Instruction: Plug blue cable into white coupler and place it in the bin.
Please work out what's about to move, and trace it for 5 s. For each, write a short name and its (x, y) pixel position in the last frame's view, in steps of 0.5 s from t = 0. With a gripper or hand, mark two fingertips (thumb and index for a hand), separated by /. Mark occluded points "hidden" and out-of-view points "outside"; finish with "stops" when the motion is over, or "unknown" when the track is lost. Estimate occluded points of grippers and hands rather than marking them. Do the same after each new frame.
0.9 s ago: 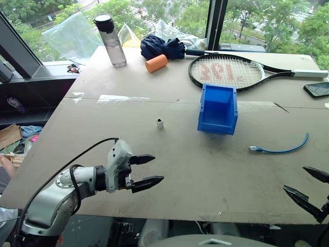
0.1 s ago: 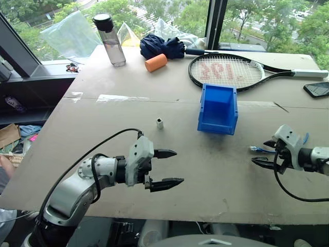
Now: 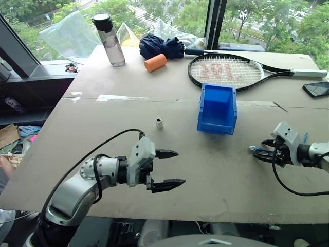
blue ethernet cable: (281, 150) (246, 154) (232, 155) (232, 155) (229, 146) (235, 133) (244, 129) (248, 131) (246, 131) (252, 132) (227, 126)
white coupler: (160, 123) (160, 123) (160, 123) (160, 123) (160, 123) (160, 123) (160, 123) hidden (160, 124) (163, 126) (183, 146)
left gripper: (179, 154)/(186, 181) (176, 148)/(184, 173) (182, 145)/(188, 168) (200, 148)/(204, 166) (204, 147)/(206, 154) (209, 140)/(210, 141) (212, 139)/(213, 141) (181, 120)/(189, 128) (156, 117)/(167, 128) (167, 124)/(172, 130) (187, 144)/(190, 151)
right gripper: (261, 143)/(252, 154) (221, 152)/(219, 158) (215, 154)/(211, 170) (245, 162)/(232, 185) (239, 167)/(224, 182) (219, 145)/(211, 152) (212, 133)/(209, 136) (212, 134)/(210, 136) (210, 135)/(209, 137) (214, 137)/(213, 139) (198, 143)/(197, 146)
human hand: (3, 156)/(0, 156) outside (5, 152)/(0, 151) (3, 155)/(0, 155) (3, 153)/(0, 152) (4, 153)/(0, 152) (5, 155)/(0, 154) (5, 157)/(1, 156) outside (9, 146)/(3, 144) outside

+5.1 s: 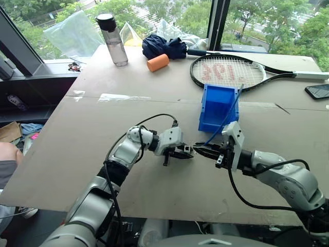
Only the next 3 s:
blue ethernet cable: (220, 125) (207, 119) (202, 116) (193, 114) (233, 84) (235, 77) (222, 87)
white coupler: (188, 151) (187, 151) (186, 151) (186, 152) (202, 120) (208, 110) (203, 116)
left gripper: (191, 149)/(194, 156) (190, 149)/(193, 157) (189, 149)/(192, 157) (189, 149)/(192, 157) (180, 129)/(187, 144) (173, 123)/(183, 140) (170, 130)/(179, 147)
right gripper: (194, 144)/(193, 147) (185, 143)/(184, 147) (182, 143)/(180, 147) (181, 144)/(180, 148) (203, 108)/(201, 112) (233, 110)/(226, 119) (269, 137)/(252, 157)
human hand: outside outside outside (26, 151)/(31, 146) (11, 148)/(17, 142) (4, 144)/(8, 136) (2, 144)/(6, 136)

